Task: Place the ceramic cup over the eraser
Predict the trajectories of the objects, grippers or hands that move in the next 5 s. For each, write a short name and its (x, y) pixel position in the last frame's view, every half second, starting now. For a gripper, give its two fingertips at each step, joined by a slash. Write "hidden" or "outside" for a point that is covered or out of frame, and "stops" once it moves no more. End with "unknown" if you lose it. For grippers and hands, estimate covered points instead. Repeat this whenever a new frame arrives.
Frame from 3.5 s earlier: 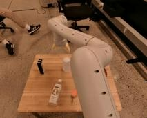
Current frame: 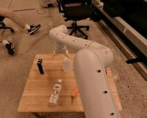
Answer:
white ceramic cup: (67, 65) (67, 65) (67, 65) (67, 65) (67, 64) (65, 63) (64, 61) (63, 60) (62, 59) (60, 57) (59, 56)
robot's right gripper: (68, 60)/(54, 60) (69, 62)/(55, 62) (69, 63)/(55, 63) (71, 62)/(57, 62) (72, 62)/(59, 63) (72, 64)/(62, 64) (68, 63)/(66, 63) (67, 62)/(66, 62) (66, 61)/(66, 61) (65, 58)/(64, 58) (63, 56)/(62, 56)

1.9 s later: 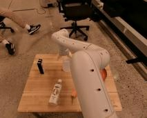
white ceramic cup: (67, 65) (66, 63) (64, 62) (63, 60) (62, 59) (60, 57) (59, 56) (58, 54) (56, 53) (55, 51) (54, 52)
robot's right gripper: (72, 62)/(59, 62) (72, 64)/(61, 64) (69, 64)/(65, 64) (67, 63)/(66, 63) (66, 61)/(66, 61) (65, 59)/(64, 59) (63, 56)/(62, 57) (61, 55)/(60, 55) (58, 54)/(57, 54) (56, 54)/(55, 54) (55, 54)/(54, 54)

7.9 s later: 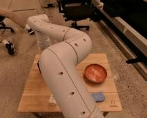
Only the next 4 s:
white ceramic cup: (46, 55) (45, 51) (43, 50) (40, 51) (38, 52) (37, 54) hidden hidden hidden
robot's right gripper: (50, 58)/(46, 59) (49, 54)/(48, 54) (46, 52)/(45, 52) (41, 52)/(40, 53) (40, 53)/(39, 54) (39, 56)/(38, 56) (42, 57)/(35, 59) (44, 57)/(32, 62) (44, 59)/(32, 63)

